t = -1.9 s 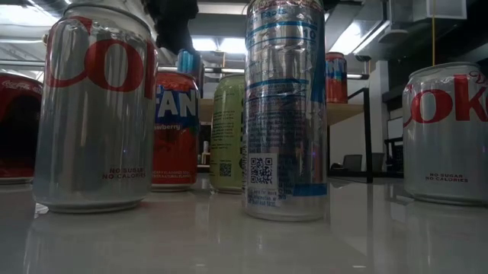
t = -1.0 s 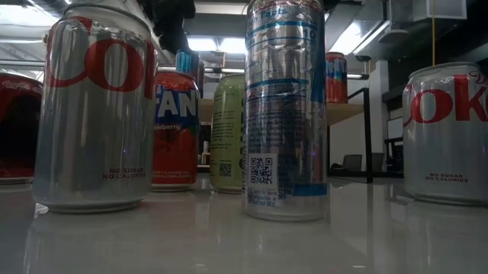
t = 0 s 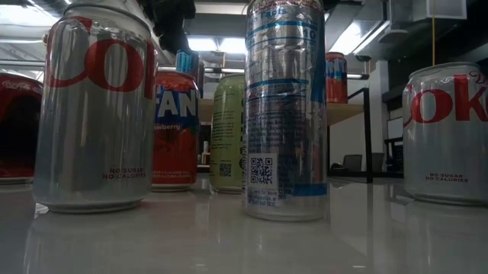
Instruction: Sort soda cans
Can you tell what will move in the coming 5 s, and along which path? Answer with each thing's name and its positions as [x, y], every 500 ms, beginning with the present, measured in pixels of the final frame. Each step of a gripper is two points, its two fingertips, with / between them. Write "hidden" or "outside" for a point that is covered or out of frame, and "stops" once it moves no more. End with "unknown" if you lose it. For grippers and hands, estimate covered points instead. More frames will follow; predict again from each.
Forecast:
robot's left gripper: [189, 62]/[190, 55] [188, 64]/[189, 56] [184, 46]/[185, 36] [169, 3]/outside outside outside outside outside outside outside outside
robot's right gripper: outside/[303, 9] outside/[303, 9] outside/[303, 9] outside outside outside outside/[269, 14] outside/[255, 18] outside/[247, 32] outside/[250, 47] [328, 28]/[259, 62]

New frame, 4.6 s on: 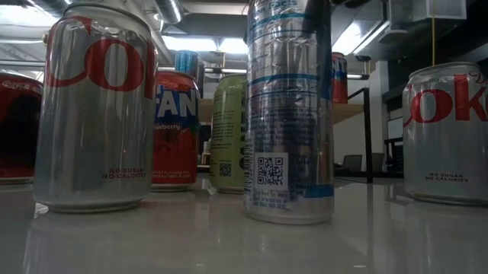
slim silver-blue Red Bull can: [290, 105] [295, 104] [299, 67] hidden [247, 38] [259, 51] [262, 72] stops
robot's left gripper: outside outside outside outside outside outside [195, 1]/outside stops
robot's right gripper: outside/[250, 48] [322, 31]/[262, 61] [306, 11]/[265, 40] outside outside/[245, 10] [254, 36]/[267, 44] [252, 58]/[266, 64] [249, 58]/[263, 64] [249, 58]/[263, 64] [244, 57]/[266, 67] [248, 42]/[270, 56]

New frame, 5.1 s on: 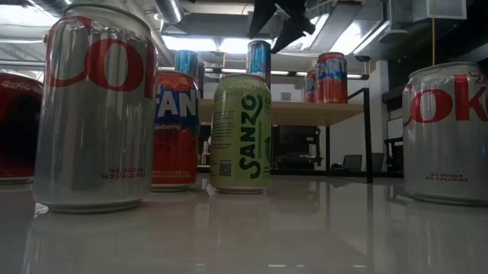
robot's left gripper: [196, 1]/outside [203, 9]/outside [234, 50]/[242, 50] [242, 56]/[246, 56] [245, 54]/[249, 53] [245, 54]/[249, 54] [242, 55]/[246, 55] [236, 56]/[240, 56] [220, 39]/[223, 38] [170, 2]/outside [139, 21]/[139, 17]
robot's right gripper: [250, 38]/[272, 53] [267, 39]/[284, 50] [288, 46]/[291, 52] [280, 43]/[280, 48] [276, 44]/[276, 49] [272, 55]/[272, 63] [271, 48]/[269, 61] [271, 48]/[269, 61] [272, 56]/[272, 63] [268, 53]/[266, 63] [262, 68]/[257, 78]

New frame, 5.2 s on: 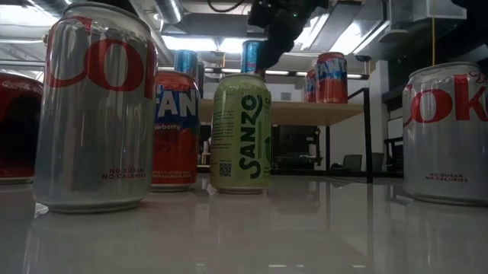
slim silver-blue Red Bull can: [253, 72] [250, 69] [238, 60] [216, 55] [196, 63] [195, 69] stops
robot's left gripper: [140, 25]/[140, 22] [141, 25]/[141, 21] [141, 25]/[141, 21] [144, 22]/[143, 18] [144, 21]/[144, 17] [146, 20]/[146, 16] [160, 34]/[162, 31] [169, 66]/[172, 66] [177, 74]/[179, 74] stops
robot's right gripper: [256, 68]/[251, 76] [249, 66]/[248, 76] [228, 54]/[231, 62] [210, 33]/[217, 45] [194, 40]/[202, 53] [191, 54]/[199, 65] [190, 59]/[198, 70] [190, 59]/[198, 69] [189, 58]/[197, 69] [187, 56]/[198, 71] [199, 53]/[208, 67]

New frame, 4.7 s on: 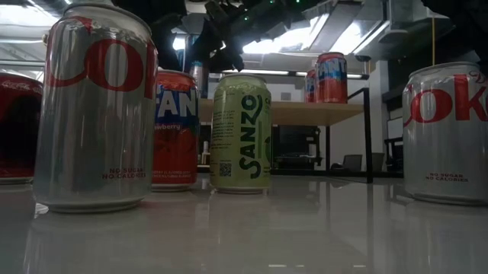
slim silver-blue Red Bull can: [198, 68] [198, 68] [197, 68] [196, 68] [194, 68] [191, 68] [189, 68] [187, 67] stops
robot's left gripper: [178, 75]/[180, 74] [174, 70]/[176, 70] [182, 63]/[184, 61] [186, 59]/[189, 58] [175, 65]/[178, 65] [177, 65]/[180, 64] [176, 65]/[179, 64] [172, 67]/[175, 66] [154, 58]/[156, 57] [132, 46]/[130, 42] [132, 28]/[130, 23]
robot's right gripper: [187, 56]/[198, 71] [209, 56]/[217, 68] [217, 71]/[228, 75] [207, 72]/[217, 79] [208, 72]/[217, 80] [205, 69]/[217, 73] [201, 64]/[211, 71] [200, 63]/[210, 71] [201, 65]/[211, 72] [234, 36]/[239, 47] outside

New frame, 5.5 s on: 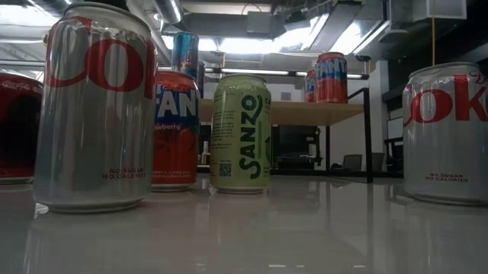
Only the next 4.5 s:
red strawberry Fanta can: [169, 131] [169, 131] [169, 131] [169, 131] [169, 131] [169, 131] [165, 131] [160, 131] stops
robot's left gripper: [134, 26]/[132, 21] [139, 22]/[137, 16] [142, 19]/[140, 13] [124, 8]/outside outside stops
robot's right gripper: outside outside/[402, 29] outside outside [170, 15]/[170, 42] [163, 65]/[166, 80] [163, 82]/[167, 92] [155, 97]/[160, 104] [151, 85]/[157, 96] [150, 82]/[156, 96]

